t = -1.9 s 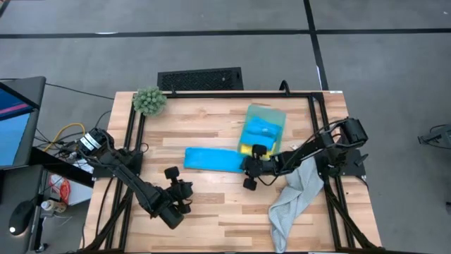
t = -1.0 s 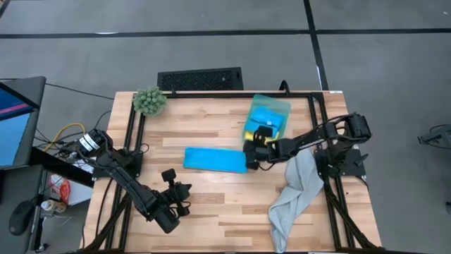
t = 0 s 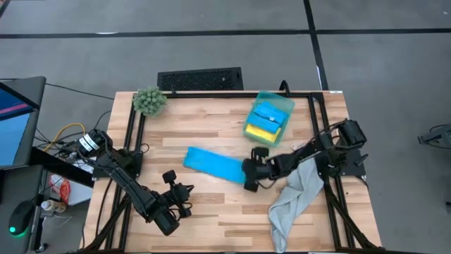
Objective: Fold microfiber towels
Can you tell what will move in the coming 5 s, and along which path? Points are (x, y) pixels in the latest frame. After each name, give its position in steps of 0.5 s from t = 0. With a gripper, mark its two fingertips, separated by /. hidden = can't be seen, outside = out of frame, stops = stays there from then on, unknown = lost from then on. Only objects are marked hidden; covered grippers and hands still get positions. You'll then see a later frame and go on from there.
blue microfiber towel: (216, 165) (216, 169) (216, 171) (216, 171) (216, 172) (212, 177) (208, 182) (208, 185) (209, 188) stops
robot's left gripper: (193, 186)/(193, 186) (205, 183)/(206, 184) (237, 192)/(237, 200) (241, 190)/(241, 198) (237, 195)/(237, 195) (223, 210)/(223, 210) (218, 216)/(218, 216) (218, 218)/(218, 220) (220, 221)/(220, 223) (222, 224)/(221, 229) (212, 216)/(213, 227)
robot's right gripper: (245, 169)/(245, 166) (233, 189)/(234, 186) (259, 182)/(259, 178) (264, 185)/(264, 181) (264, 187)/(265, 184) (239, 194)/(239, 190) (230, 196)/(229, 193) (228, 199)/(227, 196) stops

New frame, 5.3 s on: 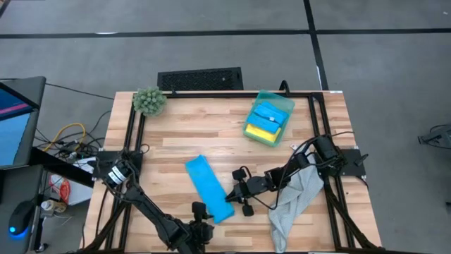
blue microfiber towel: (209, 188) (211, 189) (212, 190) (211, 188) (209, 186) (207, 182) (205, 178) stops
robot's left gripper: (214, 215)/(214, 225) (218, 214)/(218, 220) (216, 220)/(216, 220) (215, 224)/(215, 224) (214, 217)/(214, 217) (200, 193)/(200, 193) (193, 175)/(194, 175) (196, 170)/(196, 170) (190, 167)/(192, 169) (198, 169)/(201, 172) (203, 184)/(205, 188)
robot's right gripper: (226, 201)/(225, 198) (226, 201)/(226, 198) (226, 205)/(225, 202) (213, 189)/(212, 185) (212, 188)/(211, 185) (212, 189)/(212, 186) (213, 190)/(212, 187) (213, 191)/(212, 188) (213, 191)/(213, 188) (213, 191)/(213, 188) (212, 188)/(211, 185)

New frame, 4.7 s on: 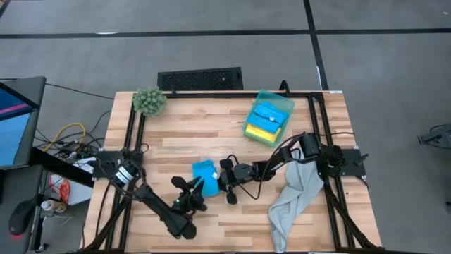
robot's left gripper: (200, 176)/(203, 179) (201, 184)/(203, 188) (200, 184)/(202, 187) (200, 183)/(202, 187) (200, 181)/(202, 184) (196, 165)/(198, 168) (200, 184)/(202, 188) (185, 173)/(185, 173) (196, 181)/(196, 181) (201, 174)/(201, 174) (203, 171)/(203, 171)
robot's right gripper: (213, 191)/(213, 188) (212, 182)/(212, 180) (213, 168)/(214, 165) (212, 171)/(211, 168) (210, 174)/(210, 171) (211, 176)/(211, 173) (213, 180)/(212, 176) (214, 181)/(214, 178) stops

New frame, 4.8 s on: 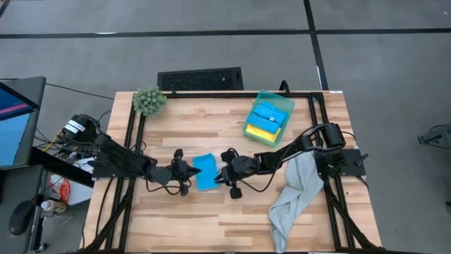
blue microfiber towel: (206, 172) (206, 172) (206, 172) (206, 172) (206, 173) (207, 174) (208, 175) (213, 179) stops
robot's left gripper: (201, 171)/(201, 171) (208, 174)/(208, 174) (206, 174)/(206, 174) (207, 175)/(207, 175) (211, 176)/(211, 176) (210, 171)/(210, 171) (209, 175)/(209, 175) (215, 184)/(215, 184) (213, 186)/(213, 186) (207, 184)/(207, 184) (202, 177)/(202, 177)

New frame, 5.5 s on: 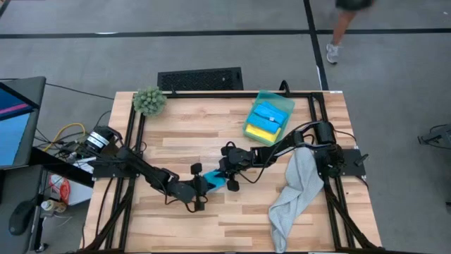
robot's left gripper: (216, 186)/(216, 186) (211, 187)/(211, 187) (210, 187)/(210, 187) (210, 187)/(210, 187) (211, 188)/(211, 188) (215, 183)/(215, 183) (205, 181)/(205, 181) (205, 181)/(205, 181) stops
robot's right gripper: (215, 176)/(215, 174) (216, 175)/(215, 173) (215, 172)/(215, 168) (214, 168)/(213, 163) (211, 176)/(211, 176) (211, 179)/(211, 178) (212, 179)/(211, 178) (218, 173)/(218, 172) (214, 178)/(210, 169) (211, 179)/(209, 169) (213, 181)/(213, 177)

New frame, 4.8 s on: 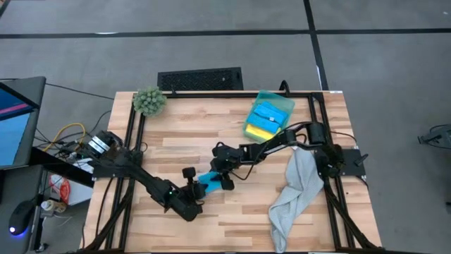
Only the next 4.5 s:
blue microfiber towel: (211, 181) (215, 181) (242, 126) (261, 110) (268, 106) stops
robot's left gripper: (208, 185)/(208, 185) (201, 185)/(201, 185) (197, 186)/(197, 186) (198, 184)/(198, 184) (197, 186)/(197, 186) (197, 186)/(197, 186) (197, 186)/(197, 186) (197, 187)/(197, 187) (200, 184)/(200, 185) (235, 175)/(237, 182)
robot's right gripper: (214, 182)/(212, 174) (213, 177)/(213, 176) (240, 126)/(240, 125) (271, 100)/(271, 100) (269, 107)/(270, 106) (270, 104)/(276, 99) (268, 99)/(272, 95) (268, 106)/(269, 105) (277, 92)/(278, 91) (291, 134)/(291, 132)

